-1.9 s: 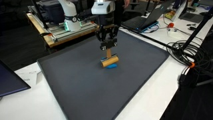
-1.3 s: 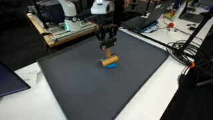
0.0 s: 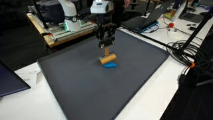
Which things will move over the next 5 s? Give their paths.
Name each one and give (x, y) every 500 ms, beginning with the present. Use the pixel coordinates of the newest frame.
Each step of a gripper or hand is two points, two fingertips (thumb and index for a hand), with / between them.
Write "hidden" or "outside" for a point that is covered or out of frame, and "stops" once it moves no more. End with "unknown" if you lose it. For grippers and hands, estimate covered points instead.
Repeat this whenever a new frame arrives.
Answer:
wooden hand roller: (108, 57) (107, 57) (107, 57) (107, 57) (107, 57) (107, 57) (106, 57) (106, 57) (104, 55) (101, 53) (99, 52)
gripper: (102, 45)/(108, 43) (102, 45)/(108, 43) (101, 45)/(107, 43) (101, 45)/(107, 43) (102, 44)/(108, 42) (103, 43)/(109, 42) (102, 43)/(107, 42) (102, 43)/(107, 42) (101, 43)/(107, 41) (98, 40)/(104, 39) (95, 40)/(101, 39)

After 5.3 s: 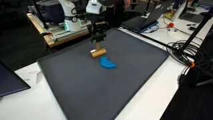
wooden hand roller: (99, 51) (100, 48) (103, 42) (104, 45) (104, 48) (105, 50) (103, 52) (102, 53) (97, 56) (92, 60) (95, 60)
human hand: (125, 7)/(126, 9) (125, 7)/(126, 9) (125, 7)/(126, 9) (126, 7)/(127, 9) (127, 7)/(128, 9) (128, 7)/(130, 9) (129, 6)/(130, 8) (130, 5)/(131, 7) outside outside outside
gripper: (95, 40)/(100, 39) (95, 36)/(101, 35) (97, 29)/(103, 27) (95, 26)/(103, 24) (96, 30)/(104, 30) (104, 32)/(111, 33) (100, 33)/(107, 34) (104, 34)/(111, 35) (100, 41)/(106, 43) (98, 44)/(103, 47) (101, 44)/(107, 47)

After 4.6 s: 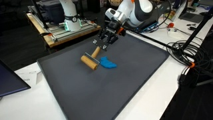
wooden hand roller: (91, 60) (96, 60) (101, 60) (103, 61) (105, 60) (106, 53) (105, 50) (102, 49) (98, 50) (98, 53) (100, 55)
gripper: (98, 44)/(103, 47) (103, 44)/(108, 47) (107, 44)/(113, 47) (108, 45)/(114, 48) (109, 43)/(115, 46) (109, 33)/(115, 35) (107, 28)/(114, 29) (98, 29)/(105, 30) (91, 31)/(98, 32) (91, 36)/(97, 37) (91, 40)/(97, 40)

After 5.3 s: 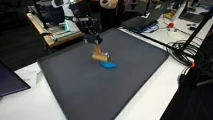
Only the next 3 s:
wooden hand roller: (100, 55) (99, 56) (98, 56) (97, 57) (93, 49) (96, 38) (105, 30)
gripper: (90, 40)/(96, 41) (90, 42)/(96, 43) (90, 45)/(96, 46) (88, 42)/(94, 43) (87, 31)/(93, 32) (92, 17)/(100, 18) (104, 10)/(111, 10)

